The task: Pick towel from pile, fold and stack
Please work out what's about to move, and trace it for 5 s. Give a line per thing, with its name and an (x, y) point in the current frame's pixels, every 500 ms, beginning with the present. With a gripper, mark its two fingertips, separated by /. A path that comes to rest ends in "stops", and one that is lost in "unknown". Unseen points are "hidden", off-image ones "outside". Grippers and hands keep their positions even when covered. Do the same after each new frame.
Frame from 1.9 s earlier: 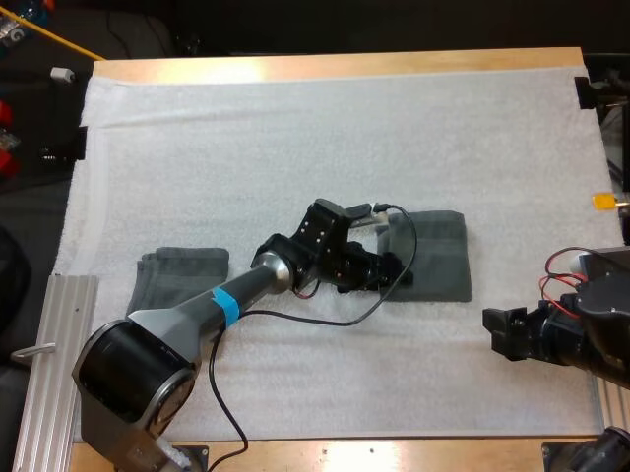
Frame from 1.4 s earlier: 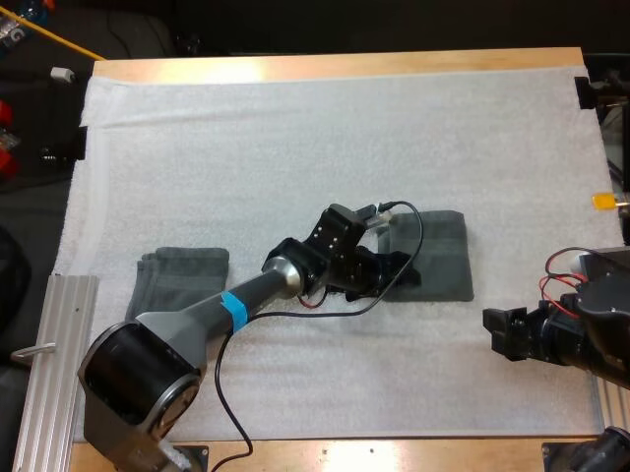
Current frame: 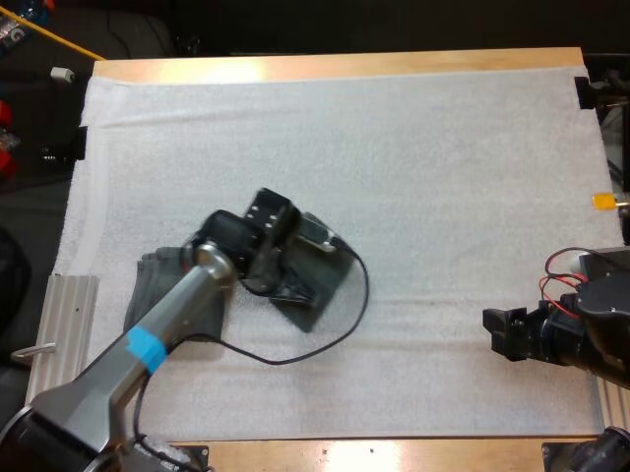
folded dark grey towel: (306, 272) (215, 276) (192, 297) stops
robot's left gripper: (282, 275)/(286, 276) (209, 275)/(213, 276) (165, 305)/(168, 304) (156, 300)/(164, 299) (137, 296)/(177, 289) (147, 286)/(189, 286) (165, 302)/(203, 300) (184, 303)/(220, 301) (186, 252)/(223, 249) (194, 266)/(229, 263) (174, 220)/(213, 217)
robot's right gripper: (486, 319)/(537, 295) (486, 320)/(537, 294) (486, 320)/(537, 294) (483, 323)/(533, 297) (434, 336)/(463, 300) (431, 334)/(459, 297) (431, 333)/(459, 298) (431, 332)/(459, 299) (432, 327)/(463, 294) (433, 324)/(465, 291) (435, 320)/(468, 288)

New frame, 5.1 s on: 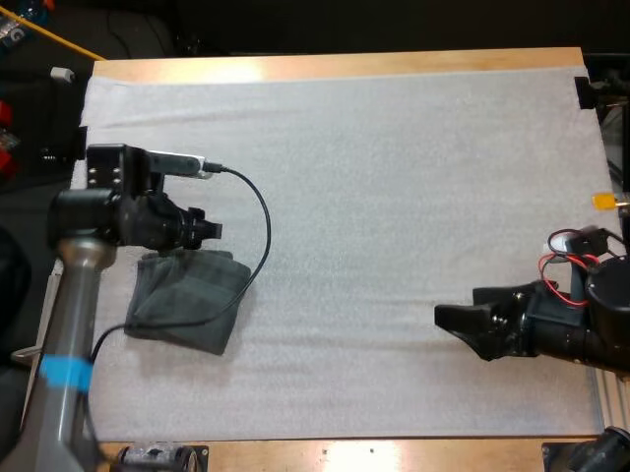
robot's left gripper: (168, 215)/(208, 212) (141, 225)/(187, 223) (138, 236)/(184, 234) (117, 268)/(168, 268) (89, 364)/(143, 363) (90, 422)/(144, 422) (97, 412)/(151, 414) (92, 357)/(147, 360) (109, 348)/(160, 350) (126, 340)/(174, 342) (126, 340)/(174, 342)
robot's right gripper: (438, 314)/(473, 280) (427, 244)/(468, 217) (543, 212)/(595, 202) (592, 247)/outside outside (617, 393)/outside (621, 384)/outside (612, 346)/outside (596, 339)/outside (596, 339)/outside (586, 338)/outside

